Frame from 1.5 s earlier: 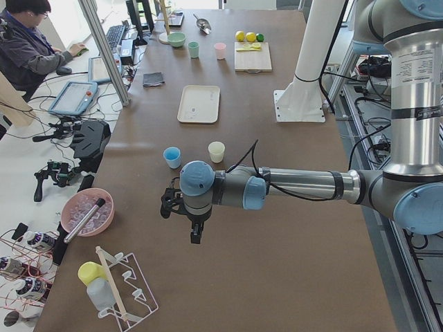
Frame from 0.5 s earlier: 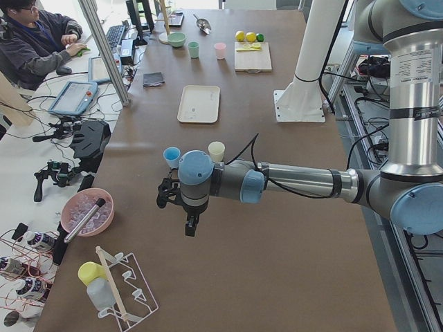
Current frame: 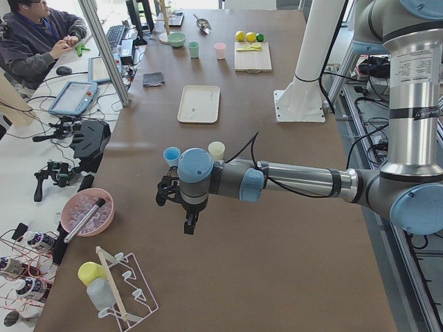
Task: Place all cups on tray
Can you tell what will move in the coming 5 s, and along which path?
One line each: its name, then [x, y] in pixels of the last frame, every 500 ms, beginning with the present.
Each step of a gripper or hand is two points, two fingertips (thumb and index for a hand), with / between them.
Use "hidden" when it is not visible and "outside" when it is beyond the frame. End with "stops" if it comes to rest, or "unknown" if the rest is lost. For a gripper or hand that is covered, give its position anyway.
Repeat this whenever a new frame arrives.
blue cup: [172, 158] [172, 158] [172, 158] [172, 158] hidden hidden hidden [172, 158] [174, 157] [177, 141] [186, 120]
hand on the left: [69, 45]/[73, 48] [71, 47]/[75, 50] stops
hand on the right: [66, 41]/[70, 45] [70, 41]/[74, 45] [74, 42]/[78, 46] [75, 38]/[78, 42] [67, 21]/[71, 25] [60, 5]/[64, 9] [66, 19]/[71, 23] [77, 40]/[81, 44] [77, 43]/[81, 47] stops
robot's left gripper: [191, 229]/[197, 205] [191, 229]/[197, 204] [184, 223]/[192, 199] [164, 211]/[177, 190] [154, 201]/[168, 180] [155, 185]/[165, 165] [159, 169]/[166, 152] [166, 166]/[171, 152] [171, 166]/[173, 160] [171, 147]/[171, 147] [186, 123]/[186, 122]
robot's right gripper: [223, 4]/outside [223, 3]/outside [223, 3]/outside outside outside [206, 11]/[206, 5] [204, 23]/[205, 16] [205, 25]/[205, 18] [205, 25]/[205, 19] [205, 26]/[206, 20] [206, 29]/[207, 22]

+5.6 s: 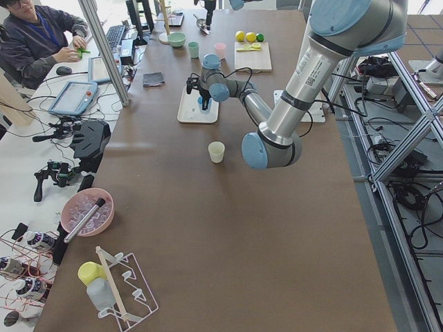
pink cup: [220, 50] [220, 50] [220, 50] [219, 51] [215, 52] [212, 52] [208, 60] [206, 71] [204, 81] [205, 85] [206, 86]
small bright green plastic piece: [80, 52] [81, 52] [81, 52] [80, 52] [78, 49] [77, 46] [76, 46] [75, 46] [74, 44] [77, 47] [82, 49]
hand on the left: [73, 49]/[78, 53] [74, 50]/[78, 54] [74, 51]/[79, 54] [74, 51]/[79, 54] [73, 50]/[77, 53] [71, 49]/[76, 51] [71, 48]/[76, 51] [70, 46]/[75, 47] [68, 39]/[73, 38] [69, 40]/[73, 39] [70, 43]/[74, 42]
robot's left gripper: [204, 110]/[204, 110] [203, 111]/[204, 106] [189, 106]/[193, 94] [183, 109]/[188, 96] [182, 111]/[187, 98] [182, 124]/[188, 111] [192, 148]/[198, 134] [201, 163]/[206, 148] [202, 164]/[208, 149] [204, 162]/[209, 147] [211, 159]/[215, 144]
robot's right gripper: [208, 32]/[210, 26] [211, 35]/[213, 29] [219, 42]/[220, 35] [222, 48]/[222, 42] [220, 49]/[220, 47] [214, 50]/[214, 50] [208, 55]/[208, 55] [209, 69]/[209, 69] [206, 78]/[206, 78] [204, 82]/[206, 77] [198, 70]/[202, 63]

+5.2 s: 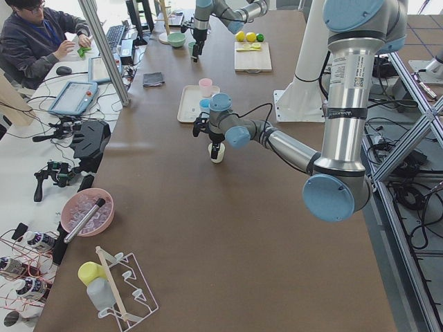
pale yellow cup: [217, 151] [217, 151] [212, 139] [206, 127] [196, 120] [186, 112] stops
green cup: [194, 50] [194, 50] [194, 50] [194, 50] [194, 50] [194, 50] [194, 50] [193, 50] [191, 51] [190, 51] [190, 66]
hand on the left: [71, 44]/[75, 44] [71, 44]/[75, 45] [71, 44]/[75, 46] [70, 45]/[74, 48] [66, 45]/[71, 47] [63, 46]/[67, 47] stops
hand on the right: [80, 42]/[84, 46] [74, 41]/[79, 46] [71, 43]/[75, 49] [68, 47]/[71, 53] [66, 50]/[65, 57] [63, 53]/[60, 62] stops
robot's left gripper: [214, 159]/[218, 144] [217, 157]/[217, 153] [213, 151]/[213, 151] [203, 126]/[203, 125] [188, 112]/[188, 112] [183, 108]/[183, 107] [179, 106]/[184, 95] [168, 109]/[174, 96] [165, 111]/[172, 98] [157, 119]/[165, 106] [141, 147]/[153, 133]
robot's right gripper: [195, 63]/[199, 56] [186, 44]/[189, 37] [184, 31]/[185, 24] [187, 33]/[187, 27] [188, 37]/[189, 31] [190, 39]/[190, 32] [191, 40]/[192, 34] [193, 47]/[194, 40] [196, 48]/[196, 45] [190, 48]/[190, 48] [187, 66]/[187, 65]

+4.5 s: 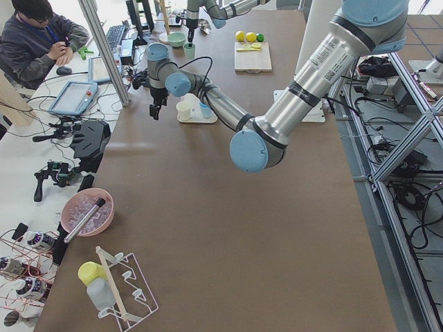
green cup: [190, 51] [190, 66] [191, 81] [192, 85] stops
robot's left gripper: [157, 119]/[165, 106] [141, 147]/[153, 133] [134, 164]/[148, 150] [135, 167]/[149, 153] [136, 168]/[150, 154] [136, 168]/[150, 154] [128, 185]/[141, 167] [153, 223]/[160, 198] [190, 251]/[194, 225] [197, 241]/[199, 217] [196, 239]/[199, 215]
robot's right gripper: [190, 48]/[190, 48] [187, 66]/[187, 65] [191, 78]/[191, 78] [194, 82]/[194, 82] [191, 82]/[193, 78] [186, 77]/[190, 70] [182, 45]/[184, 39] [194, 16]/[195, 12] [216, 9]/[216, 3] [220, 8]/[219, 1] [224, 7]/[222, 0]

